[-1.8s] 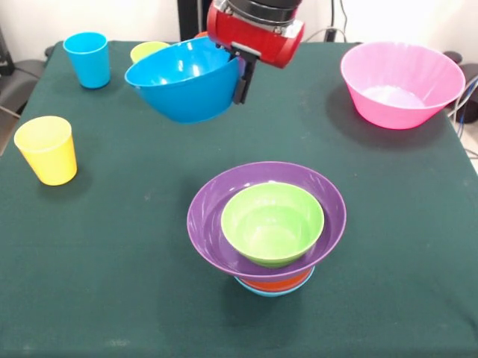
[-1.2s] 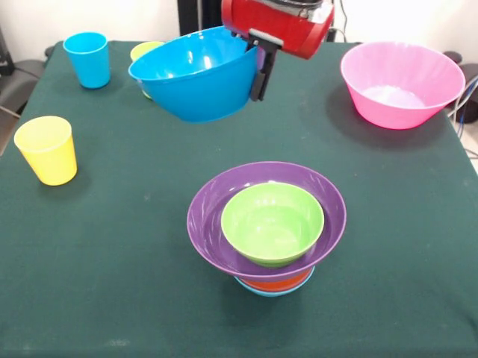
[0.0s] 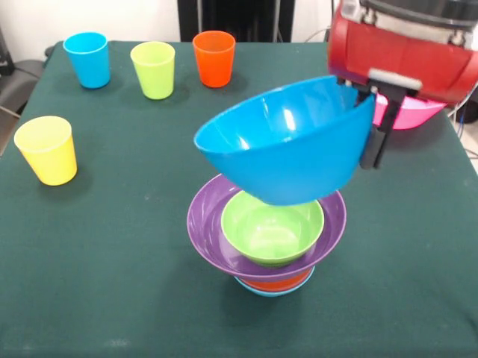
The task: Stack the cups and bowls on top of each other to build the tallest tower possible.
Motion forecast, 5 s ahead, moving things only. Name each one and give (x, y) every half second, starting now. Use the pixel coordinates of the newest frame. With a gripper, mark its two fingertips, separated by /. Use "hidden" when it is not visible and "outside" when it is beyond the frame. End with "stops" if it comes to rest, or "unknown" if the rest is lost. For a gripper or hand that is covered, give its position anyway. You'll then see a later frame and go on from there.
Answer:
large blue bowl: (289, 141) (279, 158) (243, 146) (209, 115) (217, 86) (226, 83) (222, 105) (223, 124) (229, 130) (245, 131) (262, 137)
robot gripper: (349, 151)/(368, 167) (333, 170)/(351, 188) (292, 164)/(306, 185) (256, 139)/(268, 165) (264, 114)/(272, 144) (273, 112)/(279, 143) (264, 137)/(270, 163) (255, 160)/(267, 179) (259, 166)/(272, 185) (276, 166)/(289, 186) (292, 173)/(305, 190)

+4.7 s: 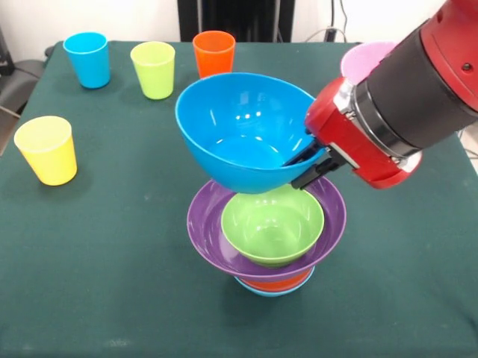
large blue bowl: (250, 131) (267, 139) (276, 150) (273, 157) (278, 161) (284, 164) (291, 169) (273, 176) (249, 186) (245, 194) (264, 200)
small green bowl: (273, 224) (273, 224) (279, 209) (281, 219) (283, 221) (278, 220) (268, 217) (264, 213) (257, 212) (256, 214) (264, 217)
robot gripper: (282, 166)/(294, 186) (297, 175)/(310, 192) (306, 181)/(314, 203) (302, 195)/(317, 209) (308, 196)/(323, 211) (316, 198)/(331, 215) (324, 200)/(338, 221) (310, 206)/(321, 230) (287, 217)/(296, 241) (280, 230)/(293, 249) (300, 238)/(316, 254)

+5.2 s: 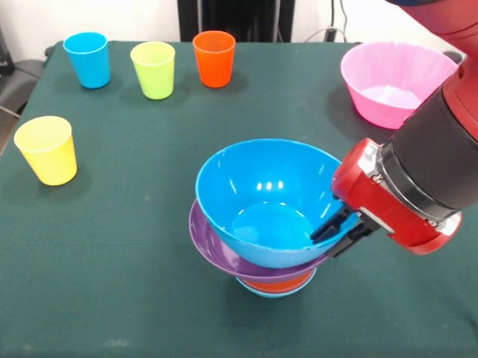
large blue bowl: (275, 201) (288, 201) (280, 201) (271, 194) (271, 179) (271, 173) (272, 171) (275, 166) stops
small green bowl: (268, 218) (275, 218) (271, 216) (266, 215) (265, 212) (265, 209) (265, 208) (262, 207) (255, 209) stops
robot gripper: (311, 239)/(329, 255) (323, 238)/(340, 254) (315, 237)/(333, 253) (308, 232)/(325, 246) (306, 216)/(322, 229) (305, 210)/(321, 224) (305, 208)/(321, 222) (308, 202)/(324, 216) stops

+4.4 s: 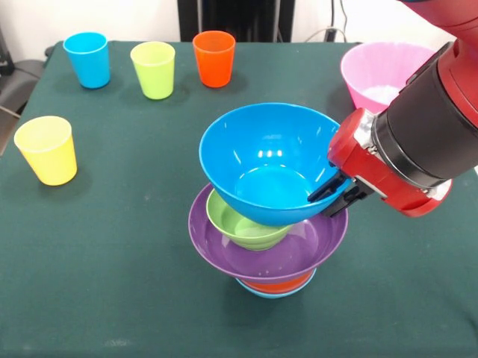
large blue bowl: (274, 163) (274, 163) (271, 161) (257, 155) (231, 148) (225, 146) (225, 147) (227, 149) (230, 152) (235, 155) (241, 156)
robot gripper: (308, 199)/(326, 214) (308, 199)/(326, 214) (305, 198)/(322, 212) (292, 192)/(308, 206) (267, 184)/(282, 200) (261, 183)/(276, 199) (261, 184)/(276, 200) (262, 186)/(277, 202) (264, 189)/(279, 204) (269, 192)/(283, 207) (276, 193)/(290, 208)

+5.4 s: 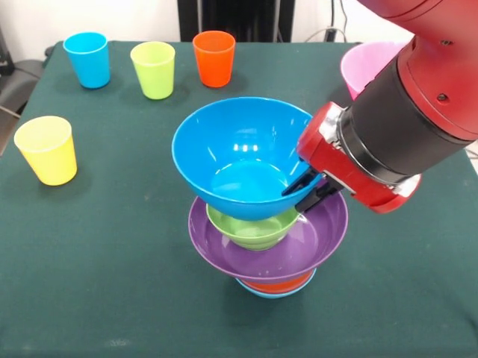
large blue bowl: (247, 157) (256, 162) (250, 177) (247, 183) (247, 183) (245, 182) (243, 181) (243, 179) (252, 175) (259, 175) (263, 181)
small green bowl: (255, 209) (255, 209) (253, 210) (252, 212) (252, 212) (251, 211) (248, 211) (245, 212) (246, 215) (252, 214) (255, 214)
robot gripper: (282, 194)/(297, 209) (291, 198)/(307, 213) (284, 213)/(299, 227) (281, 219)/(296, 233) (282, 219)/(297, 233) (279, 219)/(294, 233) (276, 218)/(291, 233) (278, 215)/(293, 230) (288, 210)/(303, 225) (294, 210)/(311, 224) (300, 214)/(315, 229)

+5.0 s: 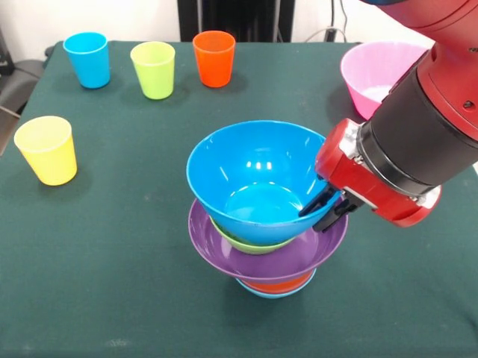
large blue bowl: (263, 181) (269, 183) (264, 182) (255, 179) (241, 172) (234, 167) (238, 166) (250, 167) (251, 183) (239, 181) (239, 181)
robot gripper: (300, 214)/(315, 229) (305, 217)/(321, 231) (299, 216)/(316, 230) (290, 212)/(306, 227) (276, 207)/(291, 222) (268, 201)/(284, 216) (273, 200)/(288, 216) (285, 201)/(300, 216) (286, 216)/(302, 230) (270, 213)/(316, 244) (270, 213)/(315, 245)

